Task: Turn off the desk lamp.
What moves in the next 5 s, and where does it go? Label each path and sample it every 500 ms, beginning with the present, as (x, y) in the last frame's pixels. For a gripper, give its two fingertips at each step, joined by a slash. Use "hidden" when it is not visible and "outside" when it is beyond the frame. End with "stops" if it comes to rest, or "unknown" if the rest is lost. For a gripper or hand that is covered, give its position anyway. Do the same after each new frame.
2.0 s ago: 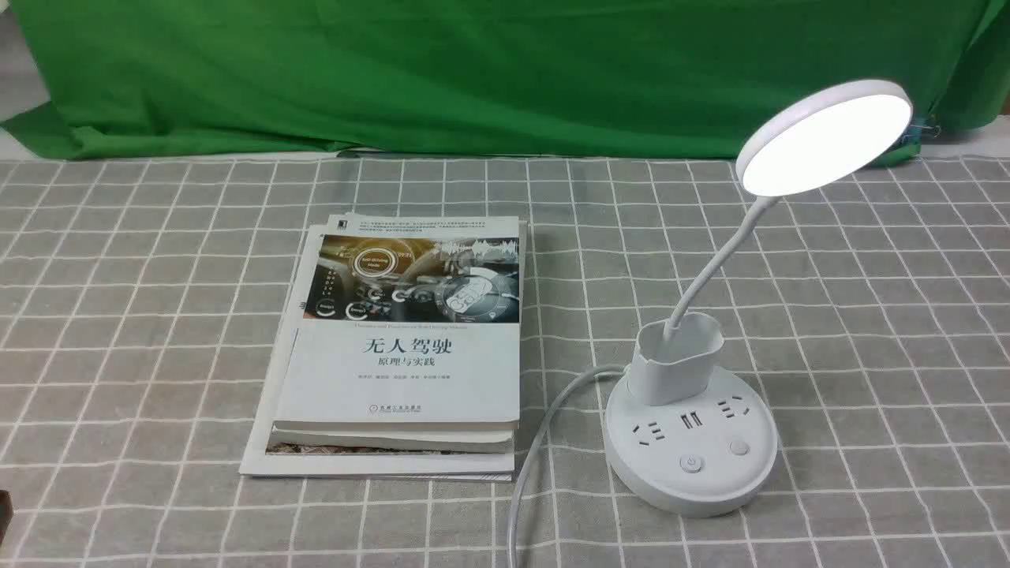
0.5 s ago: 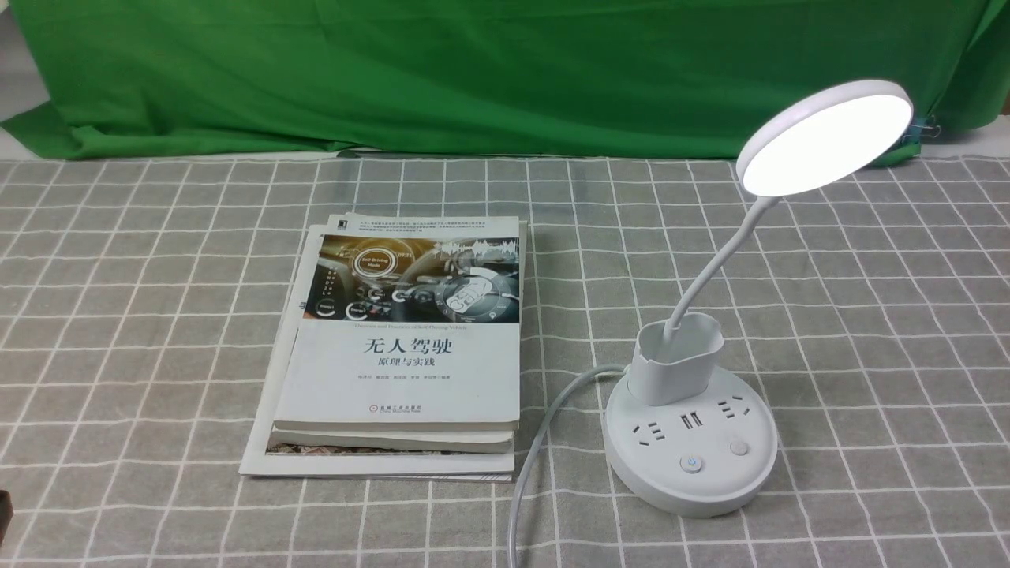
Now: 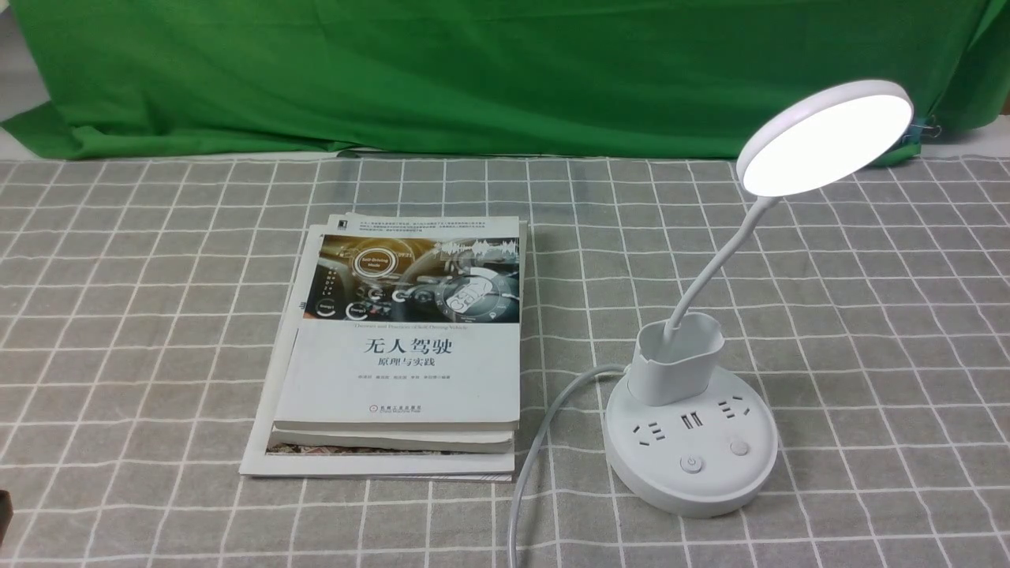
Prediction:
robot's right gripper: outside outside outside outside outside (891, 421)/(908, 421) (745, 420)/(758, 414) (735, 442)/(748, 436) (733, 447)/(745, 441) (725, 443)/(736, 438) (740, 443)/(751, 439)

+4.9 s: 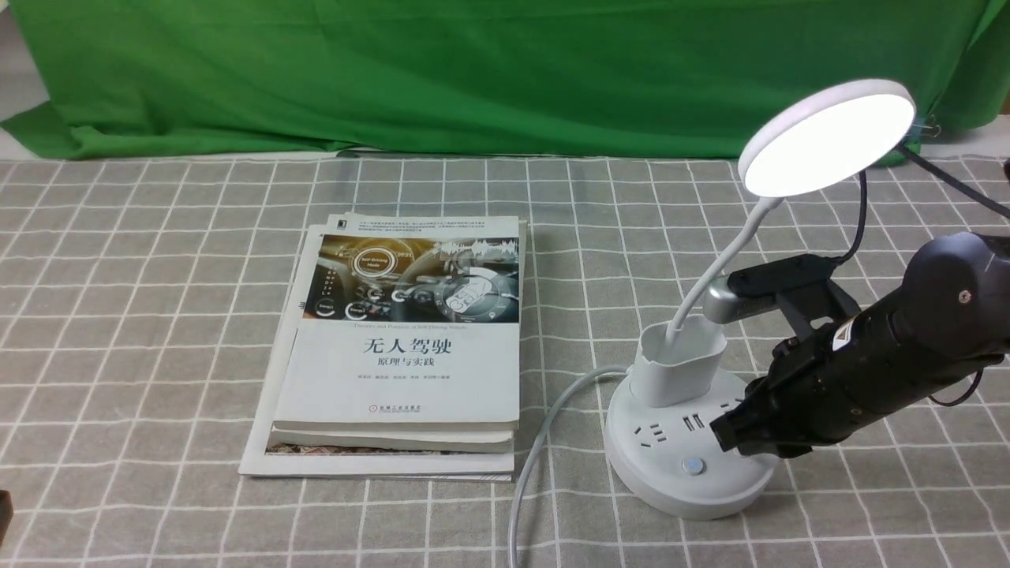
robot's right gripper: (738, 437)/(749, 433) (738, 446)/(749, 442) (735, 457)/(746, 450) (715, 444)/(727, 437) (734, 450)/(746, 443) (738, 458)/(750, 451) (743, 455)/(755, 448) (749, 441)/(755, 438) (811, 334)/(815, 332) (908, 385)/(913, 383) (908, 385)/(913, 383)

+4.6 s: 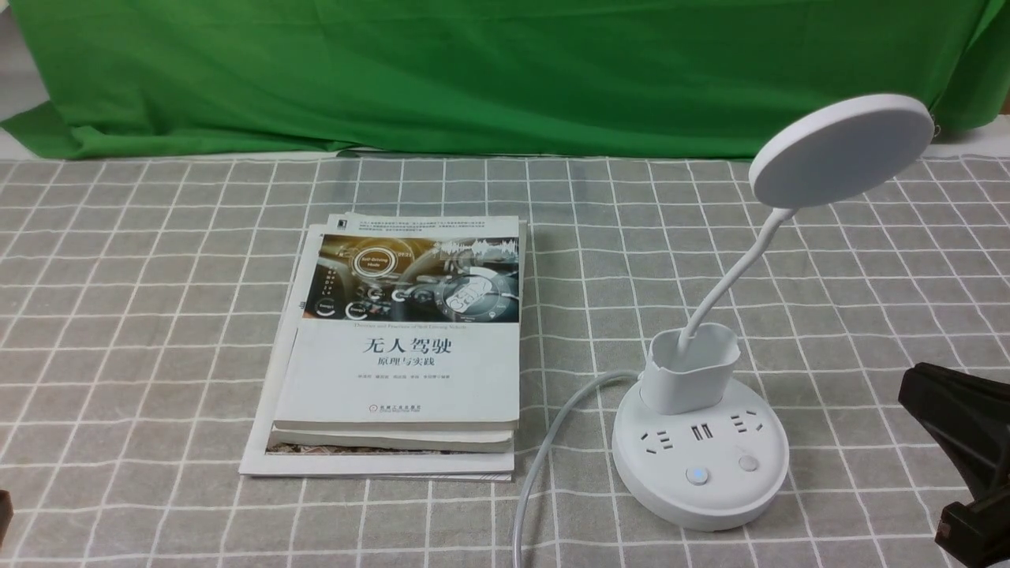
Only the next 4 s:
robot's right gripper: (908, 385)/(913, 383) (908, 385)/(913, 383) outside outside outside outside outside outside outside

